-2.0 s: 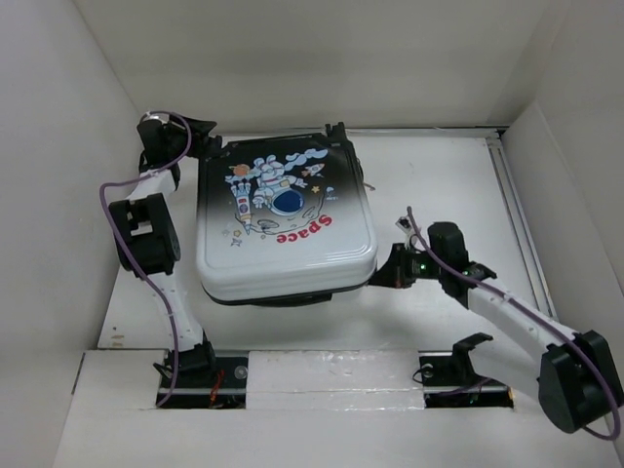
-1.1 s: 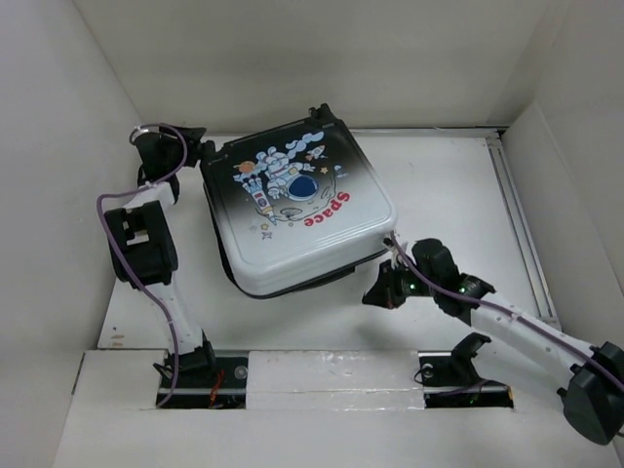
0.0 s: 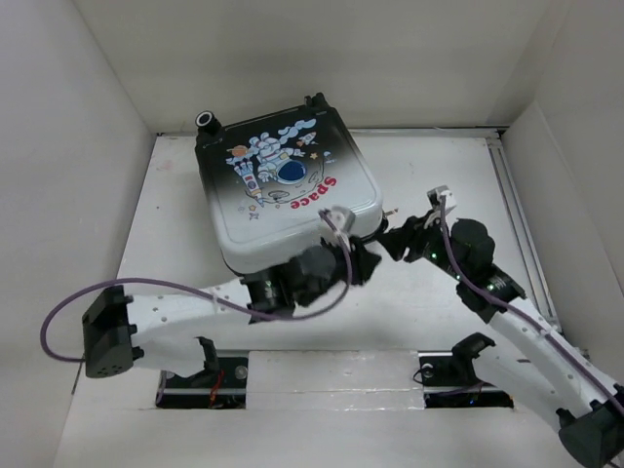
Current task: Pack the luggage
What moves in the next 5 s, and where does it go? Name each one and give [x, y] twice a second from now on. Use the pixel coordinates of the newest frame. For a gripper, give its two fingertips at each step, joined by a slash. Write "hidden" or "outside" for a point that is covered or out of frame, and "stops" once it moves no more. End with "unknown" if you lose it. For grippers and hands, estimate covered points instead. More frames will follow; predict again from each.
robot's left gripper: [369, 248]/[377, 251] [353, 293]/[366, 296] [349, 279]/[361, 281] [357, 259]/[368, 260] [360, 258]/[370, 259] [361, 258]/[370, 259] [362, 257]/[370, 258] [363, 258]/[370, 258] [369, 245]/[377, 246] [378, 246]/[386, 247] [337, 256]/[354, 258]
robot's right gripper: [377, 235]/[388, 231] [401, 202]/[417, 209] [381, 202]/[387, 209] [386, 203]/[387, 205] [382, 208]/[388, 214] [389, 213]/[396, 220] [390, 220]/[395, 226] [389, 224]/[390, 225] [396, 232]/[397, 232] [386, 250]/[388, 250] [385, 244]/[386, 245]

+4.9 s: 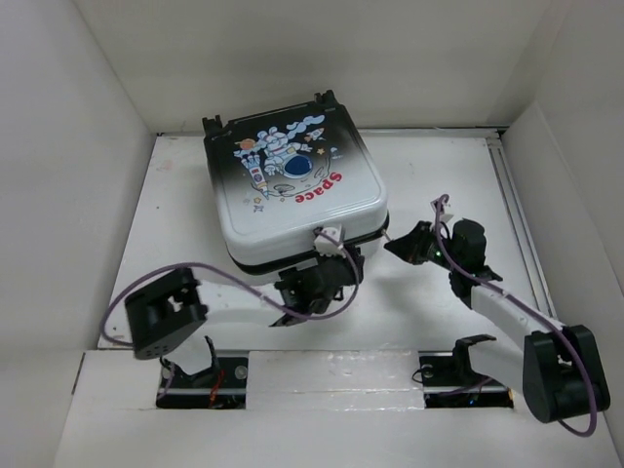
space-print hard-shell suitcase: [295, 185] [292, 184] [293, 184] [301, 185] [328, 187] [347, 186] [355, 186] stops
robot's left gripper: [347, 254]/[362, 255] [232, 232]/[244, 216] [203, 184]/[214, 163] [192, 212]/[196, 199] [230, 227]/[235, 217] [289, 242]/[297, 234] [254, 226]/[273, 202] [248, 156]/[255, 129] [263, 152]/[263, 125] [263, 139]/[259, 119] [262, 138]/[258, 124]
robot's right gripper: [385, 244]/[386, 244] [383, 245]/[384, 245] [384, 248]/[386, 247] [386, 249]/[387, 249] [364, 264]/[365, 263] [330, 295]/[331, 294] [349, 286]/[350, 285] [354, 287]/[356, 286] stops

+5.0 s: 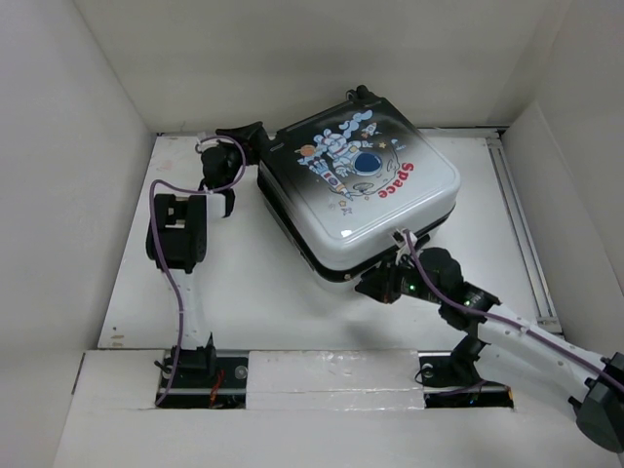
space-print hard-shell suitcase: [356, 186] [319, 189] [306, 213] [295, 199] [309, 187] [338, 180] stops
robot's left gripper: [262, 138]/[258, 124] [213, 183]/[210, 170] [187, 218]/[188, 204] [180, 223]/[182, 208] [199, 212]/[201, 197] [244, 217]/[250, 205] [242, 211]/[247, 201] [236, 222]/[252, 202] [244, 225]/[260, 207] [249, 222]/[263, 203] [254, 222]/[258, 203]
robot's right gripper: [355, 286]/[356, 286] [374, 251]/[375, 251] [365, 284]/[366, 283] [361, 268]/[362, 268] [366, 278]/[367, 278] [343, 272]/[343, 272] [416, 238]/[426, 240] [420, 240]/[433, 244] [417, 236]/[428, 239] [418, 231]/[424, 233] [419, 228]/[425, 230]

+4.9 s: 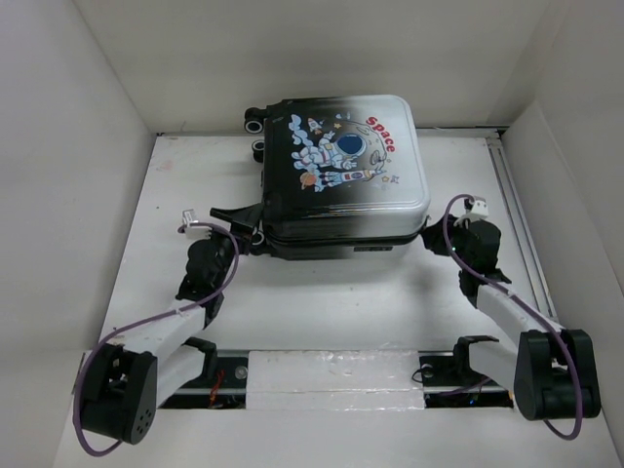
space-print hard-shell suitcase: [339, 178] [335, 179] [332, 179] [327, 178] [321, 176] [314, 175] [317, 179] [317, 171] [331, 162] stops
robot's left gripper: [254, 224]/[260, 204] [248, 219]/[248, 201] [238, 210]/[236, 195] [232, 203]/[230, 188] [221, 196]/[222, 181] [217, 195]/[218, 180] [214, 196]/[216, 181] [209, 203]/[211, 189] [262, 210]/[267, 201] [261, 211]/[267, 202] [251, 195]/[251, 193]
robot's right gripper: [419, 228]/[426, 229] [415, 232]/[422, 233] [410, 234]/[418, 235] [406, 236]/[416, 237] [397, 238]/[408, 235] [374, 243]/[378, 240] [370, 253]/[372, 252] [371, 241]/[373, 241] [322, 265]/[322, 265] [407, 200]/[408, 200] [415, 206]/[421, 206]

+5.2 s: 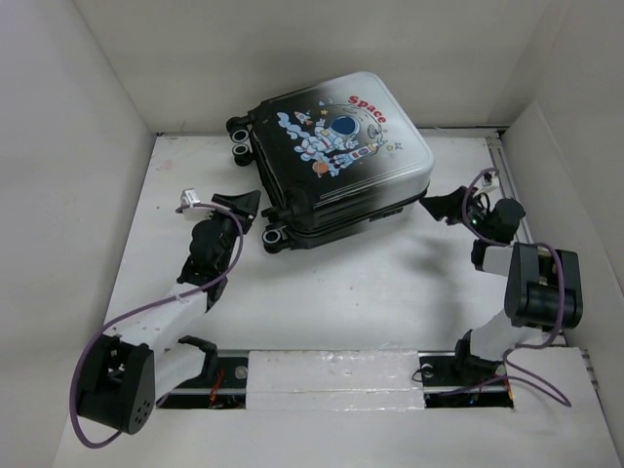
robot's left gripper: [250, 201]/[256, 191] [263, 230]/[271, 211] [273, 225]/[278, 210] [280, 221]/[283, 209] [284, 214]/[286, 199] [285, 214]/[287, 202] [250, 203]/[251, 194] [259, 199]/[259, 198] [261, 198]/[261, 197] [262, 198]/[262, 197] [277, 194]/[278, 193]
robot's right gripper: [421, 198]/[429, 198] [425, 195]/[435, 196] [421, 197]/[431, 198] [419, 198]/[428, 198] [413, 199]/[422, 200] [411, 202]/[420, 203] [414, 200]/[424, 201] [426, 189]/[435, 189] [421, 196]/[424, 197] [420, 194]/[420, 196] [409, 206]/[409, 206]

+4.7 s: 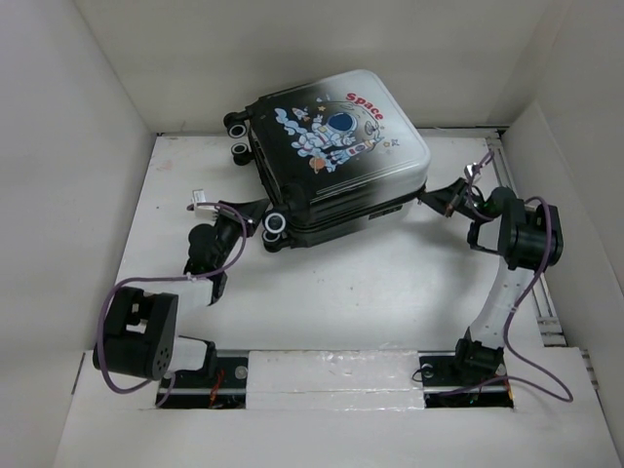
space-print hard-shell suitcase: [331, 159] [333, 158] [337, 156] [340, 158] [344, 165] [348, 169] [348, 169] [348, 169] [348, 169] [348, 169] [337, 170]
robot's left gripper: [267, 200]/[267, 198] [276, 190]/[276, 189] [291, 187]/[291, 186] [356, 196]/[357, 195] [276, 156]/[293, 139] [232, 185]/[237, 161] [243, 174]/[241, 155] [240, 158]/[237, 140] [241, 151]/[239, 135] [245, 148]/[244, 137] [238, 171]/[237, 161]
robot's right gripper: [419, 196]/[419, 196] [394, 208]/[394, 208] [318, 242]/[318, 242] [308, 245]/[308, 245] [344, 254]/[344, 254] [354, 260]/[354, 260] [350, 261]/[350, 261] [348, 262]/[348, 262] [348, 262]/[348, 262] [347, 263]/[347, 263] [369, 252]/[369, 252]

